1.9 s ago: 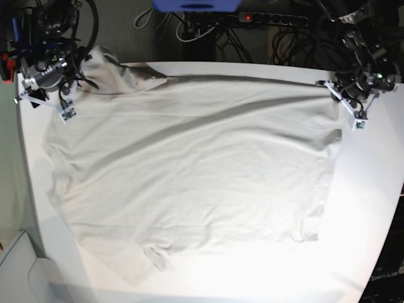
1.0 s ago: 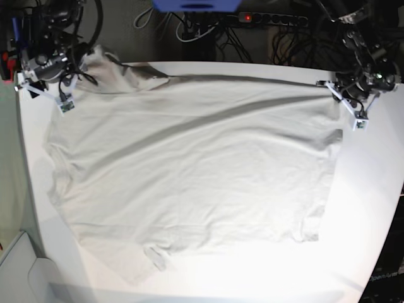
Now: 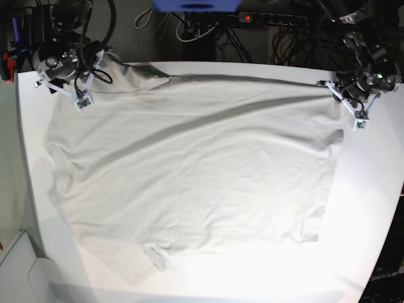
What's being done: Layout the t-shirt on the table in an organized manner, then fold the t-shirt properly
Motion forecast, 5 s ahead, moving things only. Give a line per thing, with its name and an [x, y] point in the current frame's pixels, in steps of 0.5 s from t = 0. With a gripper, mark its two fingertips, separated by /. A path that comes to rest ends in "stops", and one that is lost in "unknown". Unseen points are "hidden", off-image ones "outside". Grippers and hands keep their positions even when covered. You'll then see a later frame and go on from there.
light grey t-shirt: [188, 165] [188, 165] [189, 165] [189, 168] [189, 176] [187, 184] [186, 187] stops
robot's left gripper: [338, 95]/[336, 94] [338, 95]/[336, 94] [339, 95]/[337, 94] [346, 102]/[345, 101] [351, 121]/[349, 121] [346, 135]/[344, 135] [342, 150]/[340, 150] [343, 156]/[342, 156] [357, 159]/[333, 161] [377, 143]/[344, 147] [358, 140]/[327, 143]
robot's right gripper: [93, 68]/[71, 78] [91, 71]/[77, 77] [84, 80]/[83, 81] [77, 97]/[75, 97] [79, 120]/[77, 121] [85, 145]/[84, 146] [88, 157]/[87, 158] [89, 166]/[88, 167] [89, 166]/[87, 166] [81, 155]/[62, 165] [91, 122]/[71, 133]

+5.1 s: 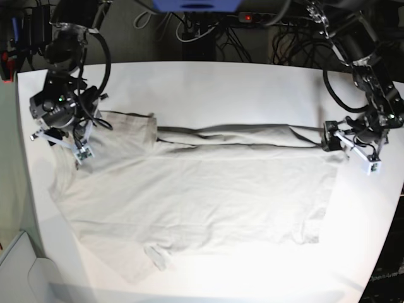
robot's left gripper: [355, 145]/[324, 147] [335, 144]/[323, 145] [336, 144]/[324, 144] [337, 144]/[325, 144] [339, 144]/[324, 144] [344, 143]/[322, 143] [357, 140]/[336, 143] [357, 147]/[336, 150] [345, 146]/[324, 148] [334, 144]/[332, 144] [337, 143]/[336, 143]
robot's right gripper: [89, 122]/[70, 131] [104, 113]/[86, 122] [103, 119]/[102, 120] [83, 164]/[82, 165] [105, 196]/[104, 196] [80, 192]/[58, 202] [76, 134]/[54, 142] [84, 140]/[63, 147] [86, 136]/[67, 143] [82, 137]/[64, 143] [74, 138]/[66, 141]

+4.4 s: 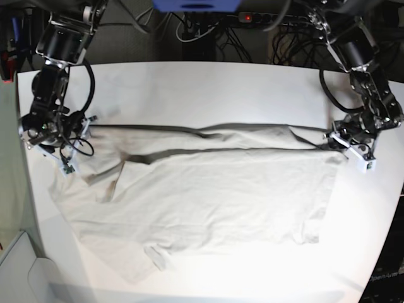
light grey t-shirt: [187, 191] [189, 187] [191, 184] [193, 177] [196, 162] [196, 151] [195, 148] stops
robot's left gripper: [337, 144]/[330, 145] [334, 144]/[333, 144] [343, 137]/[342, 137] [349, 131]/[348, 131] [351, 111]/[350, 111] [352, 98]/[351, 98] [360, 95]/[349, 93] [364, 87]/[346, 85] [388, 98]/[362, 95] [402, 152]/[377, 157] [358, 202]/[332, 200]
robot's right gripper: [84, 136]/[66, 143] [78, 137]/[65, 142] [66, 131]/[63, 132] [61, 118]/[59, 119] [62, 96]/[60, 96] [69, 76]/[68, 76] [58, 73]/[48, 77] [56, 83]/[38, 89] [38, 118]/[15, 125] [65, 192]/[46, 197] [88, 212]/[70, 214]

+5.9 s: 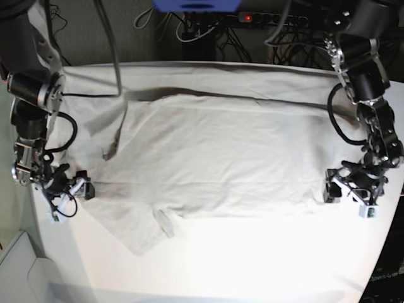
robot's left gripper: [350, 201]/[325, 201] [350, 201]/[324, 201] [343, 209]/[319, 212] [337, 201]/[316, 208] [342, 195]/[322, 204] [335, 195]/[331, 197] [337, 205]/[336, 205] [345, 201]/[344, 201] [343, 195]/[343, 195] stops
robot's right gripper: [93, 196]/[76, 198] [94, 191]/[79, 192] [87, 190]/[85, 190] [87, 190]/[85, 190] [87, 190]/[85, 190] [87, 190]/[85, 190] [86, 192]/[85, 193] [70, 191]/[69, 192] [80, 189]/[68, 190] [88, 188]/[72, 188] [80, 187]/[79, 187]

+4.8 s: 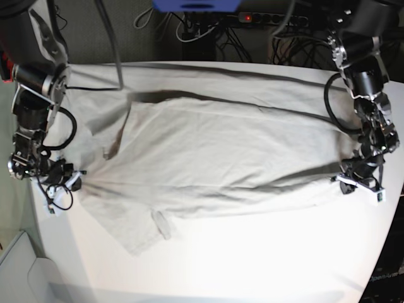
light grey t-shirt: [196, 148] [196, 145] [197, 141] [197, 136] [196, 129] [195, 124] stops
robot's left gripper: [343, 194]/[343, 194] [345, 191]/[344, 191] [344, 188]/[344, 188] [347, 185]/[347, 185] [350, 180]/[349, 180] [352, 174]/[351, 174] [342, 153]/[342, 153] [349, 149]/[335, 154] [350, 145]/[336, 150] stops
robot's right gripper: [80, 187]/[79, 187] [71, 193]/[69, 193] [67, 183]/[66, 184] [64, 173]/[63, 173] [53, 159]/[52, 159] [58, 133]/[57, 133] [59, 128]/[57, 128] [44, 130]/[30, 134] [85, 182]/[71, 188] [102, 189]/[89, 192] [104, 184]/[92, 187]

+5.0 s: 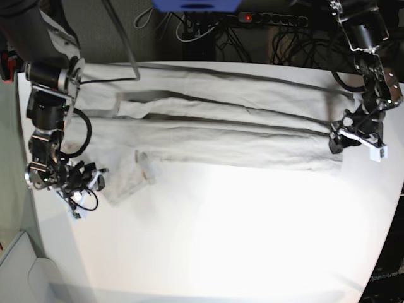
light grey t-shirt: [193, 122] [195, 120] [197, 118] [197, 114] stops
robot's left gripper: [350, 143]/[333, 149] [350, 143]/[333, 149] [350, 144]/[333, 150] [350, 144]/[333, 150] [350, 143]/[333, 149] [349, 141]/[324, 146] [345, 139]/[321, 144] [337, 140]/[315, 145] [333, 141]/[314, 148] [323, 142]/[312, 146] [316, 141]/[315, 141]
robot's right gripper: [104, 184]/[92, 187] [90, 177]/[90, 178] [72, 165]/[71, 165] [66, 118]/[66, 118] [84, 100]/[84, 100] [91, 85]/[76, 91] stops

